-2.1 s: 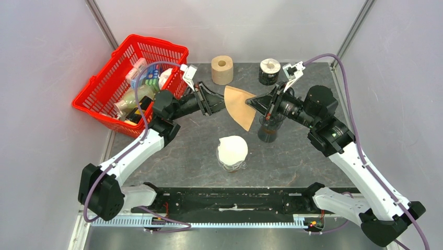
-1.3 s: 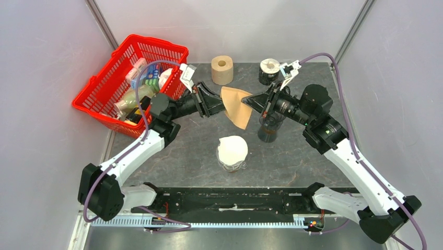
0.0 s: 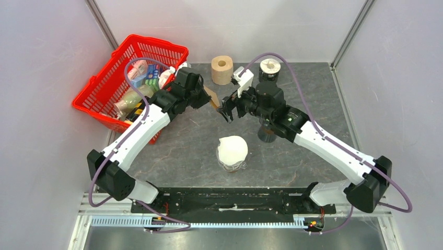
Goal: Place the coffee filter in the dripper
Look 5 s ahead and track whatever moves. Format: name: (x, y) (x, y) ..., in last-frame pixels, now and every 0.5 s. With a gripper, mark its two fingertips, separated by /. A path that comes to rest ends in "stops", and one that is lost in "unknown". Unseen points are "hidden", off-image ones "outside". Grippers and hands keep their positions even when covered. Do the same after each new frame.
brown paper coffee filter: (213, 98) (215, 98) (218, 97) (222, 98) (226, 102) (228, 101) (225, 101) (236, 108) (244, 123) (245, 127) (245, 127)
robot's left gripper: (211, 98)/(211, 98) (214, 96)/(214, 96) (217, 96)/(217, 96) (221, 98)/(221, 98) (224, 99)/(224, 99) (226, 98)/(226, 98) (218, 100)/(218, 100) (216, 103)/(232, 103) (211, 100)/(227, 103) (195, 105)/(211, 101) (196, 109)/(211, 105)
robot's right gripper: (218, 108)/(233, 93) (218, 105)/(234, 91) (224, 98)/(241, 87) (227, 94)/(239, 87) (225, 98)/(233, 93) (231, 95)/(236, 93) (235, 93)/(238, 91) (239, 98)/(241, 97) (248, 99)/(248, 99) (234, 97)/(253, 93) (231, 107)/(244, 97)

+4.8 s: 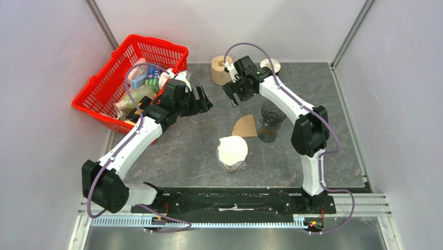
brown paper coffee filter: (245, 127) (245, 127) (245, 127) (245, 129) (243, 131) (237, 133) (236, 133) (234, 129) (235, 102) (234, 88) (236, 85)
robot's left gripper: (196, 109)/(211, 105) (195, 108)/(211, 105) (195, 108)/(211, 105) (195, 108)/(211, 105) (195, 108)/(210, 105) (194, 109)/(210, 106) (194, 108)/(209, 105) (192, 108)/(208, 104) (196, 103)/(211, 102) (225, 101)/(234, 101) (230, 100)/(235, 101)
robot's right gripper: (234, 105)/(249, 96) (234, 116)/(247, 106) (237, 127)/(250, 118) (240, 129)/(250, 122) (245, 126)/(248, 124) (238, 126)/(248, 121) (237, 127)/(247, 124) (239, 125)/(240, 124) (242, 87)/(242, 87) (244, 88)/(244, 88) (248, 86)/(248, 86)

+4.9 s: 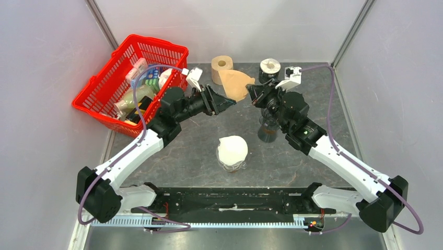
brown paper coffee filter: (236, 84) (236, 92) (237, 91) (237, 90) (235, 97) (237, 110) (237, 114) (237, 121) (237, 123) stops
robot's left gripper: (230, 101)/(235, 101) (234, 100)/(237, 100) (236, 101)/(236, 101) (236, 100)/(236, 100) (232, 104)/(232, 104) (231, 121)/(231, 121) (230, 123)/(230, 123) (230, 124)/(230, 124) (231, 124)/(231, 124) (231, 124)/(231, 124) (231, 129)/(231, 129)
robot's right gripper: (248, 85)/(248, 85) (247, 92)/(247, 93) (248, 92)/(250, 93) (247, 93)/(249, 94) (248, 102)/(265, 103) (252, 117)/(270, 107) (255, 118)/(273, 107) (250, 124)/(267, 111) (249, 128)/(264, 113) (242, 130)/(255, 115) (233, 126)/(240, 116)

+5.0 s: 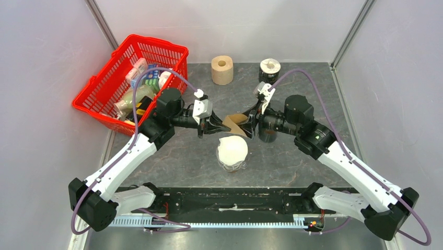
brown paper coffee filter: (236, 124) (236, 123) (243, 111) (252, 86) (250, 85) (246, 90) (244, 93) (245, 95) (255, 96) (273, 103) (274, 107)
robot's left gripper: (231, 129)/(231, 129) (230, 131)/(230, 131) (224, 103)/(230, 121) (222, 80)/(236, 82) (236, 84)/(249, 83) (240, 85)/(247, 85) (242, 88)/(242, 88) (238, 91)/(239, 90) (233, 97)/(250, 100) (198, 86)/(215, 84) (200, 96)/(215, 94)
robot's right gripper: (233, 127)/(239, 116) (231, 128)/(231, 127) (243, 112)/(243, 112) (255, 92)/(255, 92) (253, 88)/(253, 88) (248, 89)/(248, 89) (253, 84)/(253, 84) (255, 87)/(255, 87) (263, 92)/(263, 92) (282, 111)/(282, 111) (279, 115)/(279, 115)

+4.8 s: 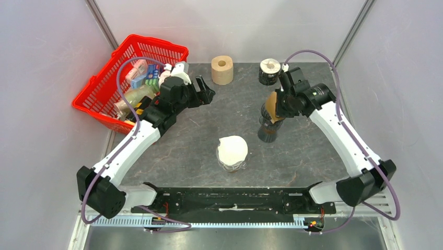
robot's right gripper: (278, 115)/(278, 115) (279, 115)/(279, 115) (277, 114)/(278, 114) (276, 113)/(283, 114) (278, 102)/(290, 103) (281, 101)/(286, 102) (271, 110)/(275, 111) (269, 114)/(273, 114) (270, 116)/(273, 116) stops

